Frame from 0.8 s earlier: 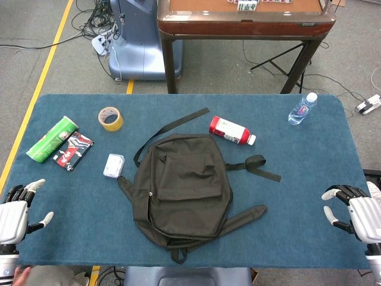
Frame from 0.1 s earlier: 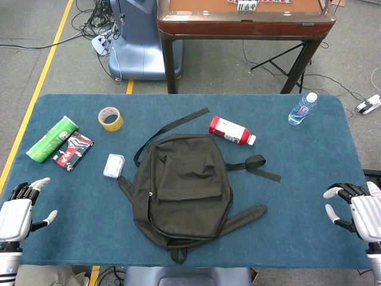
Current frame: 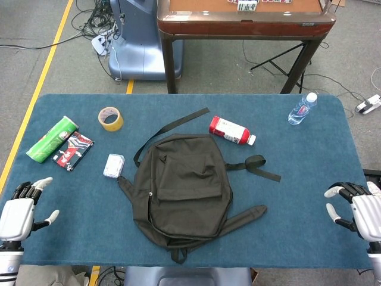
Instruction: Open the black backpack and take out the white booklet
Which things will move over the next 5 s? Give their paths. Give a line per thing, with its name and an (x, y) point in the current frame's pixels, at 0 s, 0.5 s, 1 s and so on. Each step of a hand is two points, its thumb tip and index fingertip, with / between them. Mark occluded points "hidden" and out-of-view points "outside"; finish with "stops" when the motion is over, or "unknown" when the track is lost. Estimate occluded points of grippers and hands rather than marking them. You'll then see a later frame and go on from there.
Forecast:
left robot hand: (58, 211)/(52, 179) (93, 220)/(98, 190) (128, 231)/(143, 204) (159, 238)/(177, 215) (173, 227)/(186, 213) (176, 209)/(183, 203) (180, 190)/(186, 184) (175, 170)/(181, 162) (166, 158)/(170, 151) (168, 160)/(173, 153) (168, 160)/(172, 153)
right robot hand: (328, 204)/(325, 195) (328, 202)/(325, 192) (330, 200)/(327, 190) (332, 200)/(330, 191) (336, 200)/(333, 191) (317, 206)/(313, 197) (275, 225)/(269, 218) (232, 238)/(224, 232) (205, 231)/(198, 226) (195, 222)/(188, 213) (193, 217)/(184, 205)

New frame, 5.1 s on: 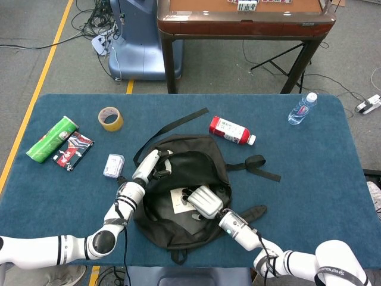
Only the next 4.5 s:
white booklet: (191, 197) (190, 195) (190, 192) (190, 188) (192, 188) (210, 209) (234, 190) (242, 179) (227, 188) (209, 199)
left robot hand: (167, 160)/(172, 153) (164, 159)/(168, 151) (162, 158)/(166, 150) (161, 157)/(165, 149) (156, 155)/(160, 148) (154, 153)/(158, 145) (154, 159)/(161, 153) (163, 184)/(168, 176) (161, 198)/(166, 176) (143, 179)/(143, 159)
right robot hand: (193, 216)/(184, 203) (189, 213)/(181, 201) (186, 207)/(179, 197) (183, 199)/(178, 192) (190, 199)/(185, 194) (219, 194)/(214, 194) (246, 168)/(239, 168) (254, 155)/(246, 154) (235, 162)/(227, 162) (206, 167)/(199, 168)

